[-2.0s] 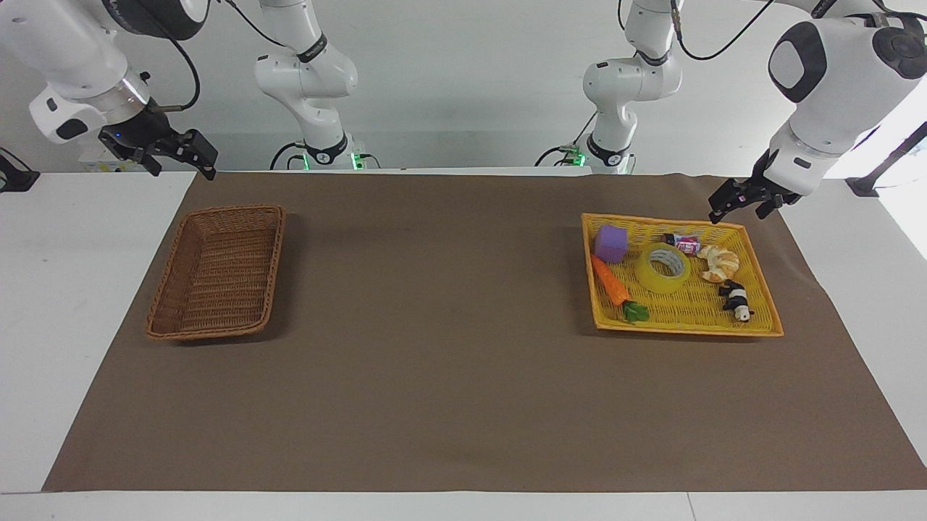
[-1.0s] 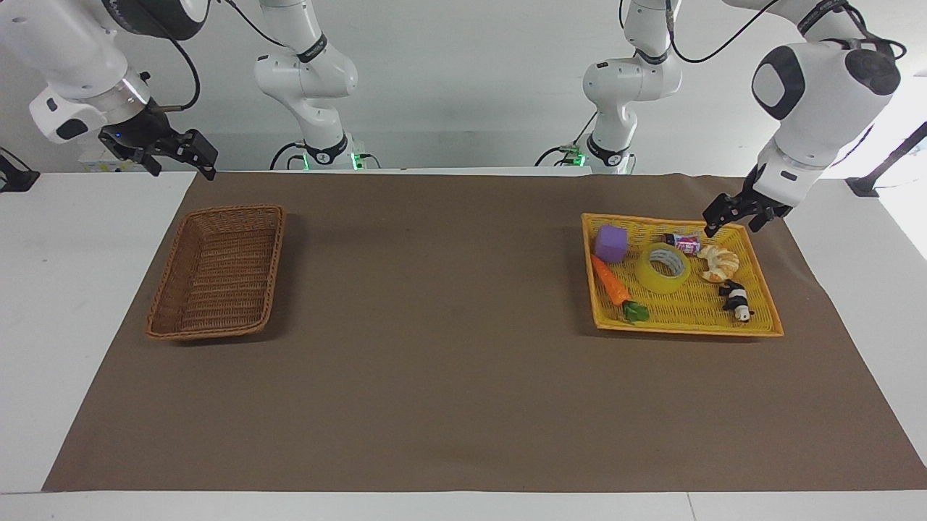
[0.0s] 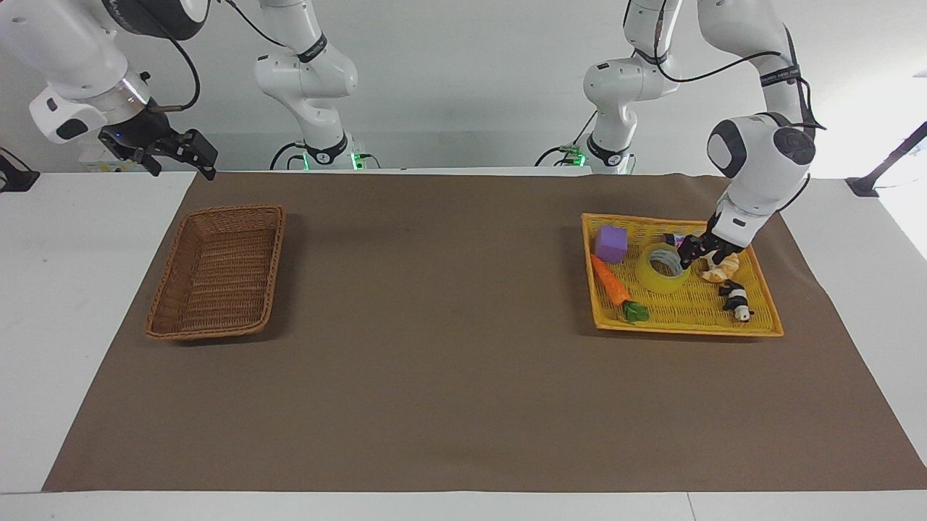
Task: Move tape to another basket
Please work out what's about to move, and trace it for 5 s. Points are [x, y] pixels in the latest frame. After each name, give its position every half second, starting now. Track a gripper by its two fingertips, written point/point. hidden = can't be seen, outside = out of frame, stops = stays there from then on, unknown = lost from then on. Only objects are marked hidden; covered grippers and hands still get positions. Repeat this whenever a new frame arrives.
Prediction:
yellow tape roll: [663, 268] [663, 268] [663, 268] [663, 268] [663, 268] [663, 268] [663, 268] [663, 268] [667, 259] [642, 270] [558, 272]
robot's left gripper: [685, 265]/[715, 261] [678, 269]/[707, 265] [671, 267]/[700, 263] [670, 268]/[697, 264] [670, 268]/[696, 265] [669, 268]/[695, 265] [666, 267]/[692, 266] [667, 269]/[681, 268] [677, 266]/[685, 266] [658, 273]/[667, 272] [572, 280]/[580, 279]

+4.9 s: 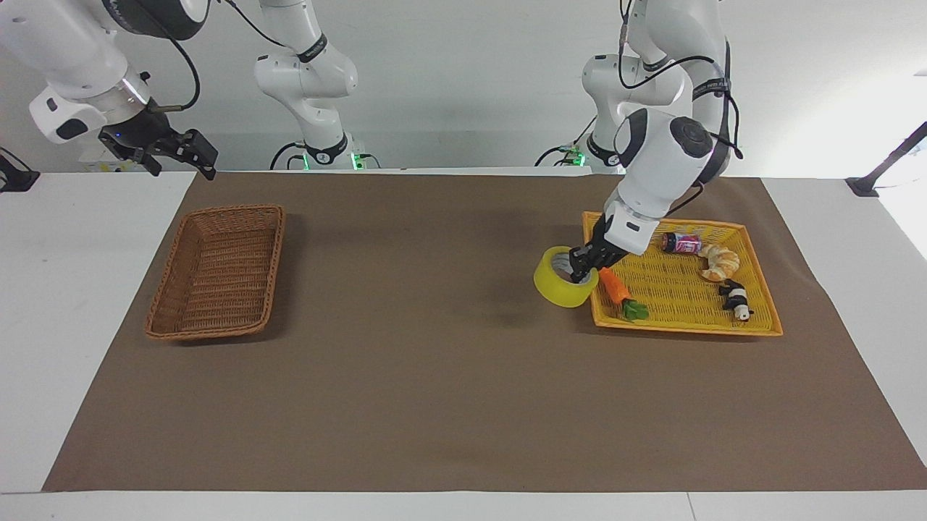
yellow tape roll: [565, 276] [516, 247] [513, 245] [516, 247] [516, 247] [516, 247] [516, 249] [516, 249] [517, 249] [518, 249] [511, 252]
robot's left gripper: [579, 282]/[587, 280] [526, 254]/[534, 253] [524, 252]/[532, 251] [525, 252]/[533, 250] stops
robot's right gripper: [160, 172]/[210, 176] [158, 171]/[208, 175] [147, 169]/[195, 168] [243, 185]/[269, 161] [364, 224]/[384, 193] [433, 251]/[453, 225] [458, 254]/[480, 232] [481, 255]/[505, 233] [486, 253]/[510, 232] [493, 253]/[509, 239] [493, 254]/[508, 242]

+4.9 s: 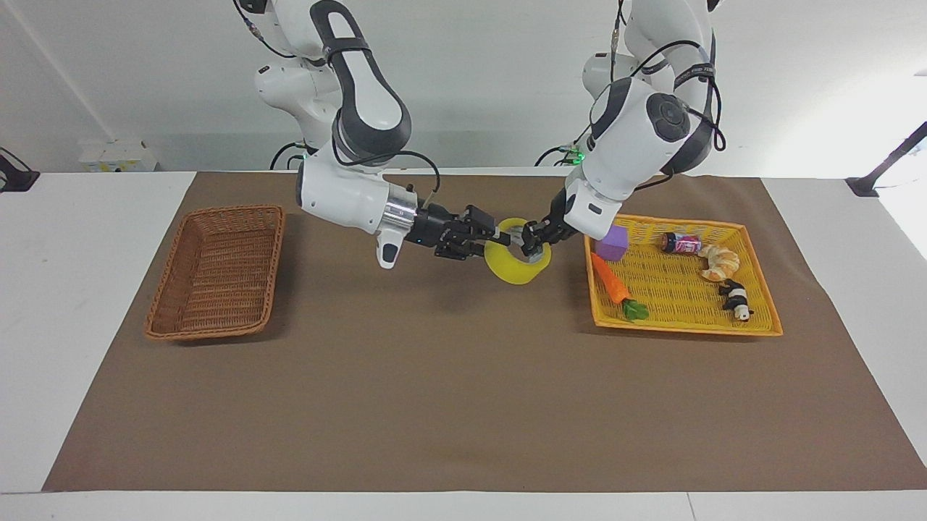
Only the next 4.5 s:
yellow tape roll: [517, 250] [471, 262] [327, 262] [250, 256] [240, 255] [241, 257] [240, 262] stops
robot's left gripper: [526, 253]/[538, 250] [555, 234]/[587, 226] [685, 229]/[715, 218] [750, 224]/[783, 216] [748, 224]/[781, 217] [747, 224]/[781, 217] [747, 224]/[780, 217] [733, 224]/[777, 218] [729, 219]/[779, 215] [734, 211]/[784, 206]
robot's right gripper: [493, 254]/[508, 241] [448, 264]/[462, 251] [306, 267]/[315, 256] [220, 253]/[228, 244] [222, 251]/[232, 241] [227, 257]/[237, 246] [197, 262]/[220, 244] [140, 239]/[186, 224] [150, 176]/[204, 171] [153, 171]/[208, 168]

